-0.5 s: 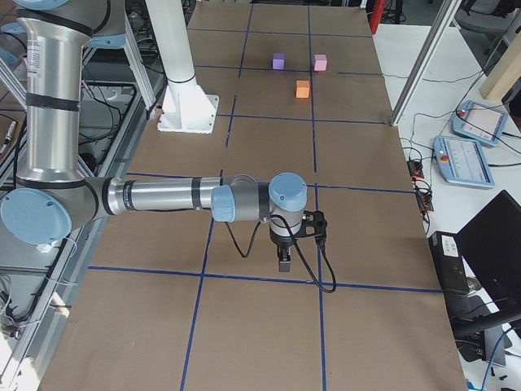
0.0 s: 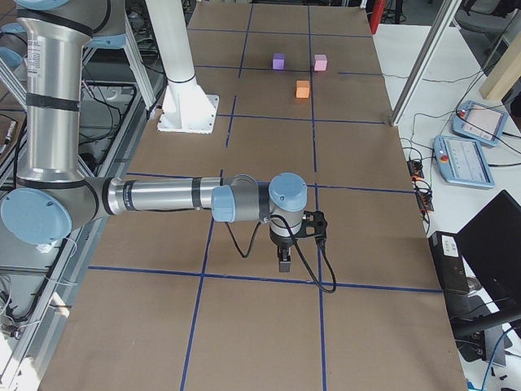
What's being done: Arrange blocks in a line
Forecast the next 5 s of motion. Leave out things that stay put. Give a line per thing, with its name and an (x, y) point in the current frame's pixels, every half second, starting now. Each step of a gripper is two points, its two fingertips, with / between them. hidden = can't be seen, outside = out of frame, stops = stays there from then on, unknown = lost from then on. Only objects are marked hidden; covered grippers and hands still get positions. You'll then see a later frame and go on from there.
orange block: (303, 89) (303, 89) (303, 89) (303, 89) (303, 90) (303, 89) (302, 78) (302, 67) (301, 63) stops
right gripper: outside outside (307, 68)/(307, 63) (305, 76)/(305, 71) (302, 87)/(302, 81) (299, 95)/(300, 89) (298, 83)/(300, 77) (297, 71)/(300, 66) (299, 62)/(301, 57) (302, 55)/(303, 50) (304, 47)/(306, 43)

